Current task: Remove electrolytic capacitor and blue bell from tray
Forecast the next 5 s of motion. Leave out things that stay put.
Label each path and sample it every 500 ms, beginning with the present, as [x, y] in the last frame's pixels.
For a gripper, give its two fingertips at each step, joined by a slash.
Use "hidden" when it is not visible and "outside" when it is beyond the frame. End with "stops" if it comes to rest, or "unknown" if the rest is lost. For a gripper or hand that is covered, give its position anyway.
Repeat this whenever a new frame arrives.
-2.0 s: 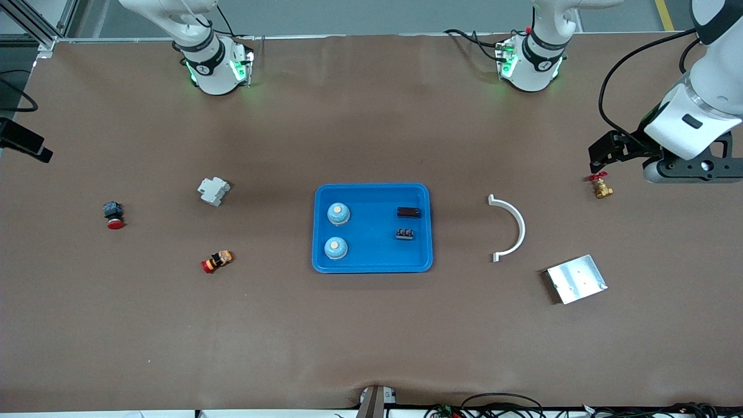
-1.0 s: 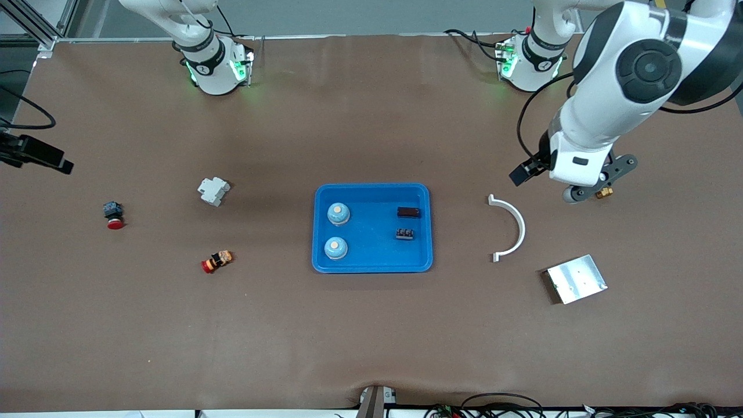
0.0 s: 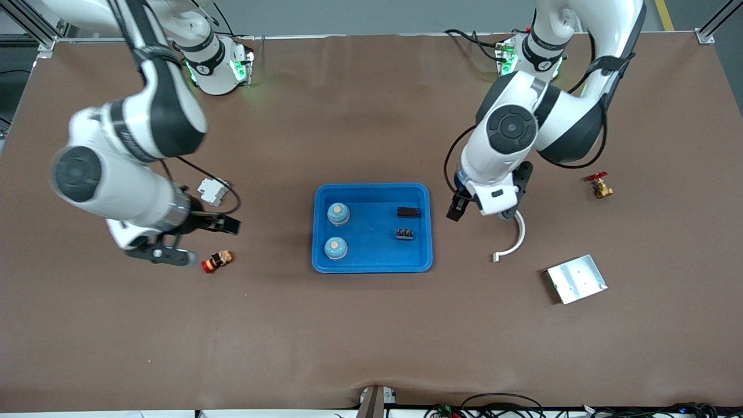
light blue bell: [338, 214] [338, 214] [338, 214] [338, 214] [338, 214] [338, 214] [336, 214] [333, 215] [316, 216] [249, 217] [162, 217]
robot's left gripper: [454, 210]/[467, 178] [433, 224]/[442, 192] [418, 230]/[424, 200] [412, 236]/[416, 206] [412, 249]/[415, 219] [408, 249]/[412, 220] [407, 248]/[410, 219] [407, 244]/[409, 225] [406, 243]/[408, 232] [408, 235]/[413, 225] [404, 230]/[411, 220]
robot's right gripper: [197, 224]/[233, 230] [260, 227]/[293, 236] [294, 226]/[326, 232] [311, 220]/[342, 223] [320, 215]/[350, 220] [325, 211]/[354, 217] [326, 211]/[354, 216] [331, 212]/[351, 216] [307, 211]/[329, 215] [244, 214]/[267, 218] [145, 215]/[169, 214]

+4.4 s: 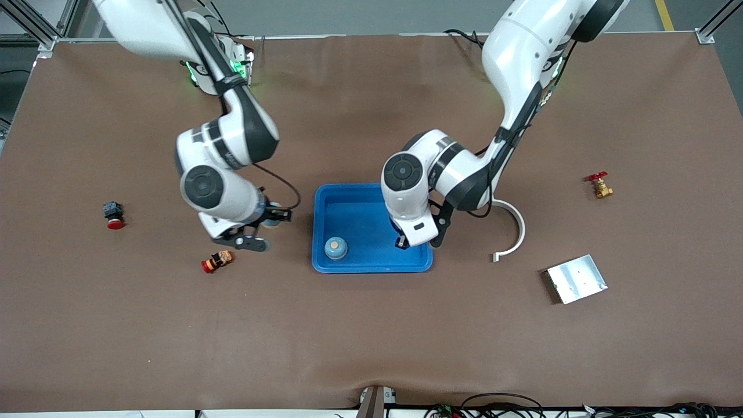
light blue bell: [269, 216] [170, 219] [130, 208] [134, 198] [141, 195] [145, 195] [145, 195] hidden [145, 195] stops
robot's left gripper: [409, 238]/[413, 227] [404, 230]/[410, 220] [413, 232]/[424, 226] [443, 238]/[456, 236] [461, 236]/[473, 236] [476, 235]/[487, 236] [478, 232]/[489, 234] [490, 233]/[501, 235] [490, 230]/[501, 232] [489, 229]/[500, 231] [482, 226]/[506, 231]
robot's right gripper: [259, 213]/[282, 217] [162, 217]/[186, 218] [122, 208]/[143, 205] [127, 195]/[147, 191] [131, 196]/[150, 192] [127, 197]/[154, 192] [140, 217]/[170, 216] [223, 226]/[254, 236] [302, 229]/[328, 247] [322, 233]/[344, 253] [327, 236]/[348, 256]

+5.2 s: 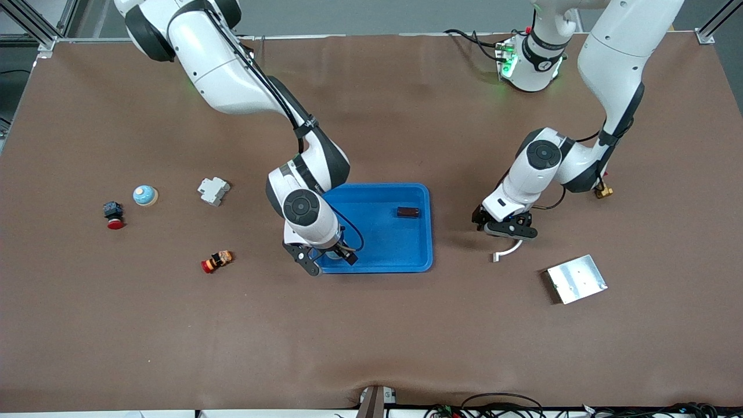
light blue bell: [336, 247] [336, 247] [336, 247] [334, 247] [278, 245] [222, 242] [175, 241] [168, 244] stops
robot's left gripper: [480, 226]/[510, 231] [488, 233]/[519, 231] [472, 234]/[497, 220] [450, 231]/[468, 209] [431, 223]/[443, 197] [416, 225]/[421, 196] [406, 225]/[409, 197] [405, 226]/[409, 198] [407, 230]/[413, 202] [406, 229]/[412, 202] [400, 227]/[406, 200]
robot's right gripper: [328, 237]/[349, 258] [328, 237]/[350, 257] [328, 238]/[347, 258] [331, 242]/[345, 256] [305, 243]/[322, 256] [222, 241]/[242, 248] [157, 240]/[177, 240] [158, 244]/[178, 242] [153, 243]/[178, 241] [143, 241]/[173, 239] [100, 223]/[136, 221]

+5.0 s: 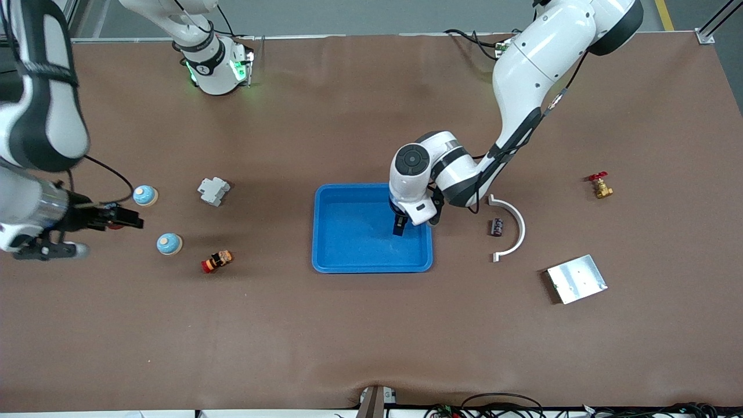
robot's left gripper: [400, 227]/[406, 200] [403, 220]/[405, 210] [406, 223]/[408, 213] [393, 216]/[399, 208] [405, 220]/[415, 214] [424, 216]/[436, 213] [463, 208]/[475, 208] [497, 217]/[510, 219] [531, 227]/[543, 229] [538, 222]/[549, 225] [544, 219]/[555, 221]
robot's right gripper: [105, 226]/[140, 224] [46, 171]/[89, 170] [42, 158]/[90, 161] [31, 154]/[79, 160] [31, 154]/[78, 160] [20, 153]/[67, 161] [5, 151]/[54, 159] [4, 157]/[54, 164] stops

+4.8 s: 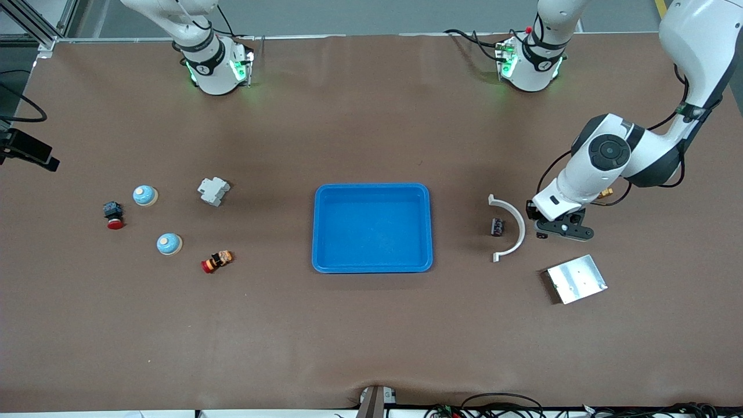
robot's left gripper: [537, 221]/[549, 223] [548, 219]/[559, 220] [547, 219]/[558, 220] [541, 216]/[552, 218] [542, 216]/[552, 218] [537, 217]/[567, 220] [539, 224]/[571, 225] [543, 232]/[575, 232] [558, 243]/[593, 243] stops

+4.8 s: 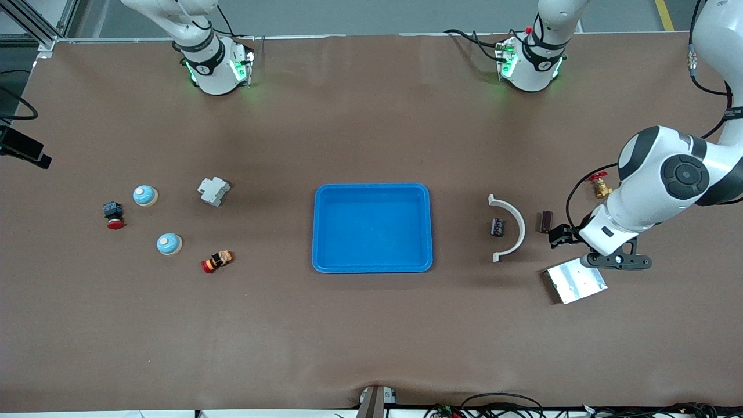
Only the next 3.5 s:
robot's left gripper: [555, 244]/[591, 246] [552, 237]/[592, 238] [554, 233]/[598, 234] [571, 214]/[618, 217] [602, 190]/[651, 197] [611, 172]/[662, 178] [602, 170]/[654, 178] [604, 173]/[656, 181]

